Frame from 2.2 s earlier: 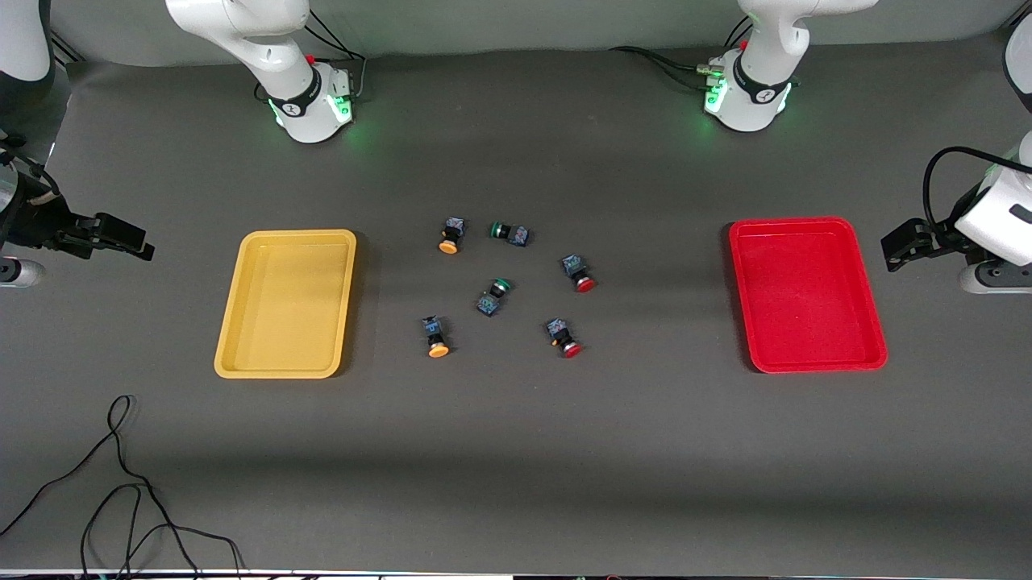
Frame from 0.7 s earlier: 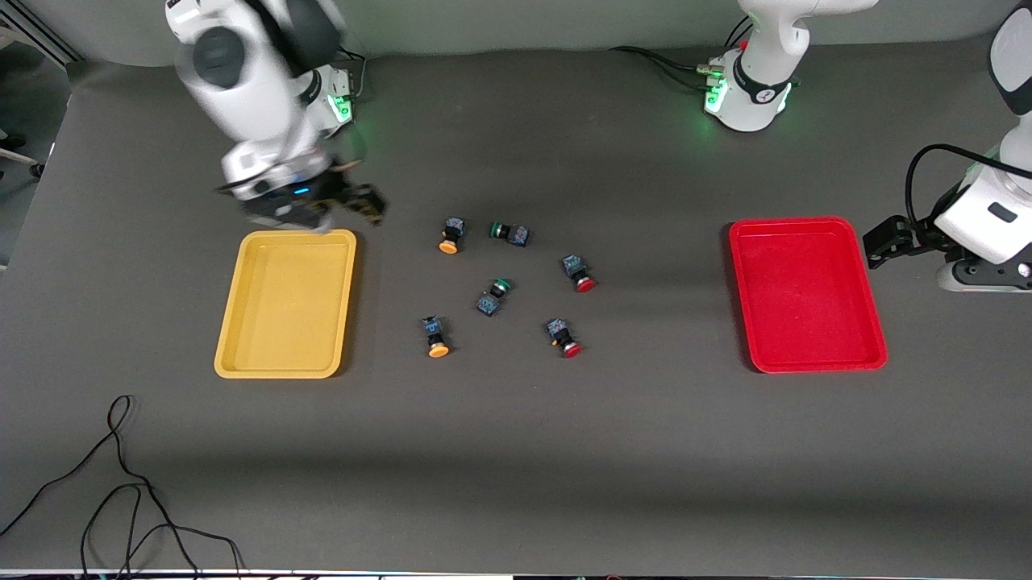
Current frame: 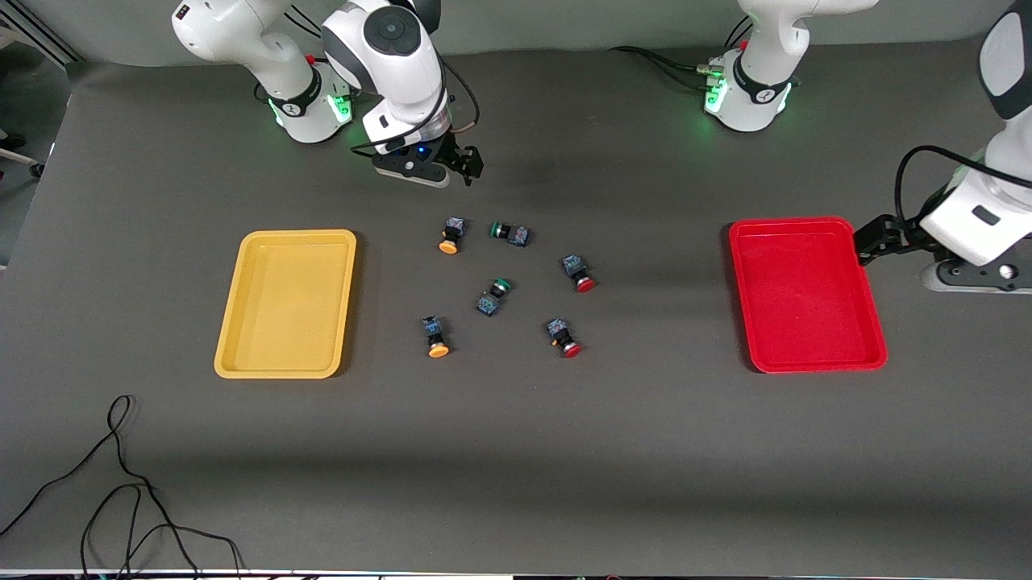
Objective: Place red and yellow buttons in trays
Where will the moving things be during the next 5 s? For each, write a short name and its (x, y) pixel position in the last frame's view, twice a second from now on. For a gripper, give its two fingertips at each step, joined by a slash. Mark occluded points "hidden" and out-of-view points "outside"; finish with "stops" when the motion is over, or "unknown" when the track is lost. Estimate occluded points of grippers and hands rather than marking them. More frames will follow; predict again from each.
yellow push button: (451, 235) (451, 235) (452, 235) (454, 235) (444, 233) (374, 247) (281, 280) (252, 300) (261, 306) (266, 312) (268, 314)
red push button: (577, 272) (577, 272) (577, 272) (577, 272) (577, 272) (582, 270) (671, 265) (770, 266) (786, 262) (773, 253) (766, 248)
robot's left gripper: (863, 260)/(933, 261) (761, 261)/(821, 257) (646, 279)/(693, 263) (590, 288)/(626, 263) (574, 294)/(605, 268) (580, 290)/(593, 278) (656, 283)/(674, 273) (780, 289)/(800, 287) (774, 267)/(793, 267) (757, 266)/(792, 266) (740, 296)/(791, 292)
robot's right gripper: (424, 172)/(467, 182) (429, 199)/(467, 209) (431, 231)/(466, 243) (441, 238)/(461, 245) (439, 238)/(451, 242) (385, 249)/(401, 253) (252, 297)/(268, 296) (250, 307)/(264, 304) (259, 322)/(275, 318) (236, 332)/(275, 322) (224, 322)/(270, 315)

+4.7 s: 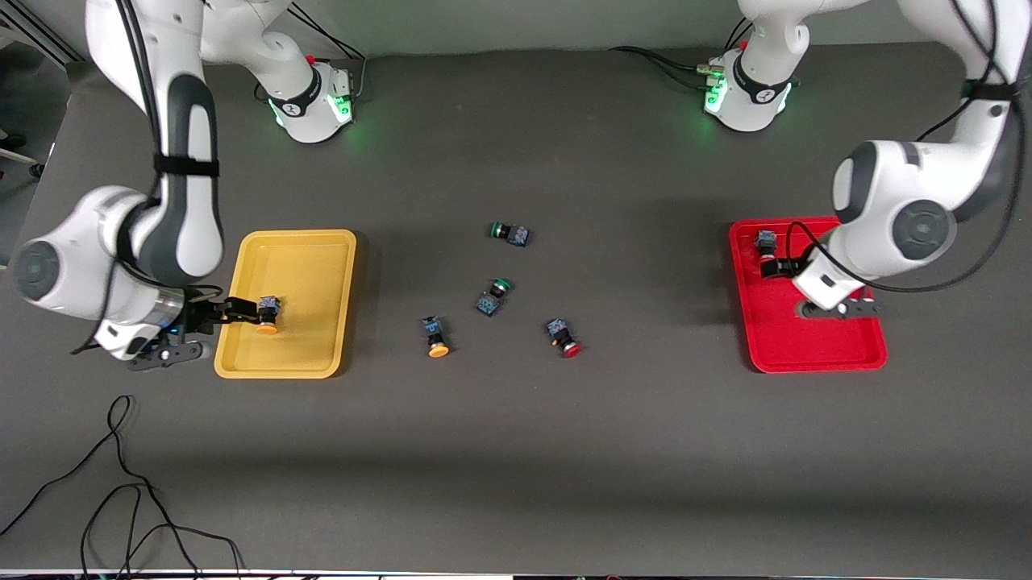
yellow push button: (435, 337) (435, 337) (435, 337) (435, 337) (435, 335) (430, 331) (378, 318) (298, 310) (304, 303) (316, 299) (318, 298)
red push button: (563, 337) (563, 337) (563, 337) (563, 337) (590, 339) (643, 340) (776, 307) (829, 298) stops
robot's left gripper: (769, 275)/(816, 273) (655, 324)/(703, 316) (568, 379)/(606, 358) (554, 367)/(586, 348) (554, 352)/(570, 343) (643, 357)/(657, 351) (784, 321)/(801, 318) (825, 305)/(841, 304) (817, 304)/(852, 303) (859, 307)/(918, 304) (879, 295)/(951, 293)
robot's right gripper: (213, 328)/(256, 320) (282, 313)/(330, 311) (384, 308)/(430, 306) (411, 322)/(452, 319) (418, 331)/(441, 329) (424, 328)/(438, 327) (382, 305)/(399, 304) (291, 296)/(308, 296) (300, 298)/(314, 297) (297, 302)/(327, 300) (263, 310)/(305, 306)

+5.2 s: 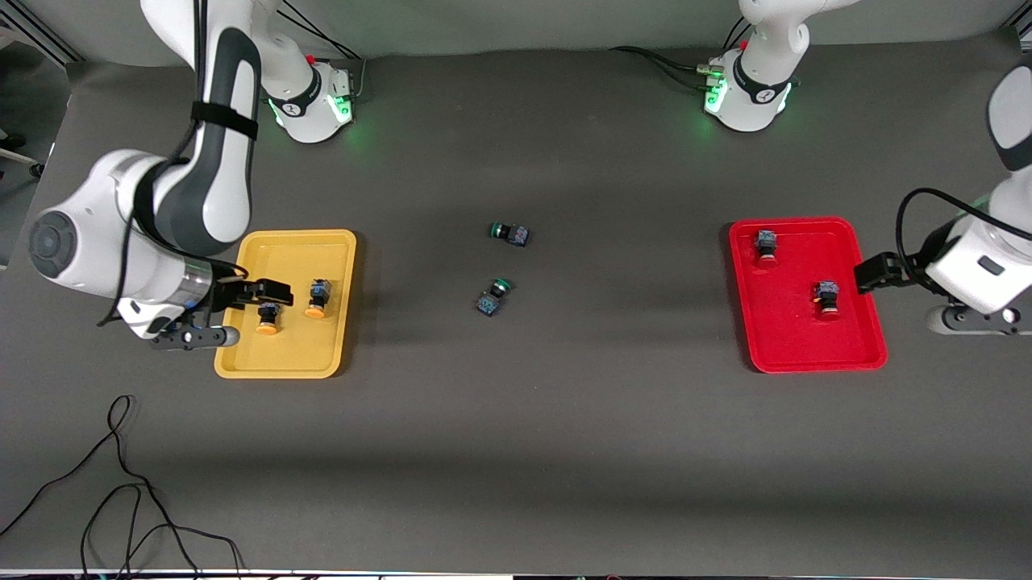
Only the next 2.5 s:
robot's left gripper: (863, 288)/(931, 287) (866, 242)/(933, 237) (864, 237)/(932, 236) (871, 229)/(939, 227) (883, 229)/(953, 226) (884, 229)/(954, 226)
robot's right gripper: (245, 304)/(290, 301) (227, 281)/(279, 282) (189, 265)/(242, 269) (153, 243)/(205, 246) (128, 240)/(179, 246) (113, 240)/(167, 246)

